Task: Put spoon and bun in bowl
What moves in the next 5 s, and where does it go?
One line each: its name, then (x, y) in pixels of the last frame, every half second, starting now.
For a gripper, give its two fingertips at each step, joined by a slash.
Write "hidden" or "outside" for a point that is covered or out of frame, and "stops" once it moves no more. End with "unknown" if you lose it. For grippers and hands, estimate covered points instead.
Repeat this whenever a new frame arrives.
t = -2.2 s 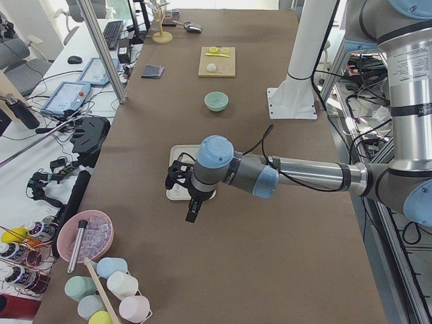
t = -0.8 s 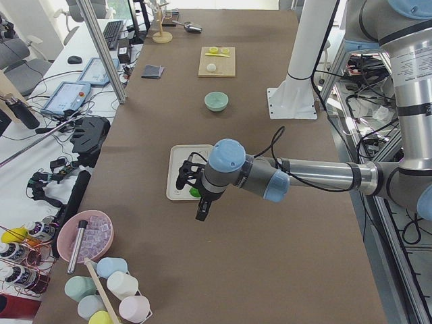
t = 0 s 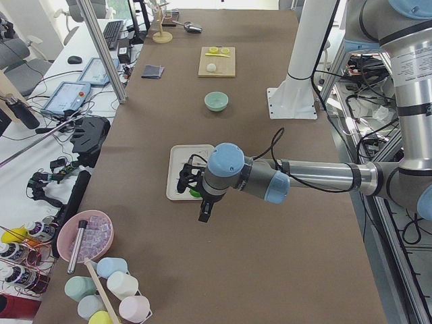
white spoon: hidden hidden hidden hidden hidden (200, 161) (200, 161) (200, 161) (200, 158) (199, 140) (202, 121)
left gripper: (203, 222)/(204, 219) (202, 219)/(203, 216) (199, 212)/(200, 208) (192, 194)/(193, 191) (184, 177)/(185, 173) (181, 162)/(181, 159) (186, 163)/(186, 159) (189, 164)/(189, 160) (190, 160)/(190, 157) (189, 141)/(189, 139) (193, 122)/(193, 120)

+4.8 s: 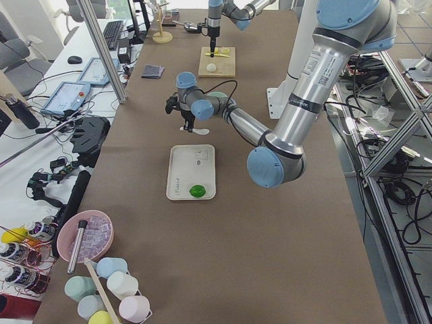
white spoon: (198, 131) (207, 110) (213, 96) (212, 97) (212, 99) (212, 100) hidden hidden hidden hidden (212, 101)
white bun: (211, 67) hidden hidden hidden hidden hidden (213, 85) (213, 86) (213, 89) (216, 95) (220, 102)
left gripper: (188, 132)/(188, 129) (199, 111)/(199, 109) (206, 97)/(206, 95) (203, 98)/(204, 95) (200, 98)/(201, 96) (197, 98)/(197, 96) (187, 113)/(188, 110) (179, 126)/(180, 123) (176, 135)/(176, 133) (171, 157)/(172, 154) (167, 178)/(168, 175)
right gripper: (212, 57)/(212, 55) (211, 63)/(211, 60) (210, 67)/(210, 65) (210, 68)/(210, 66) (210, 69)/(210, 66) (211, 69)/(211, 66) (212, 79)/(212, 76) (212, 87)/(212, 84) (211, 84)/(211, 82) (206, 57)/(207, 55) (202, 30)/(203, 28)

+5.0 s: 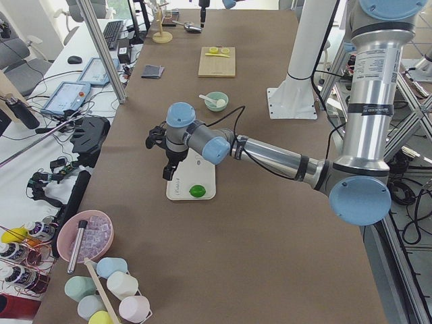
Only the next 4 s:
left gripper: (167, 180)/(168, 177) (178, 203)/(179, 199) (189, 225)/(190, 221) (194, 235)/(195, 231) (193, 231)/(194, 227) (192, 226)/(193, 222) stops
right gripper: (202, 28)/(203, 26) (205, 19)/(205, 17) (208, 9)/(208, 7) (210, 5)/(210, 3) outside outside outside outside (209, 5)/(209, 3)

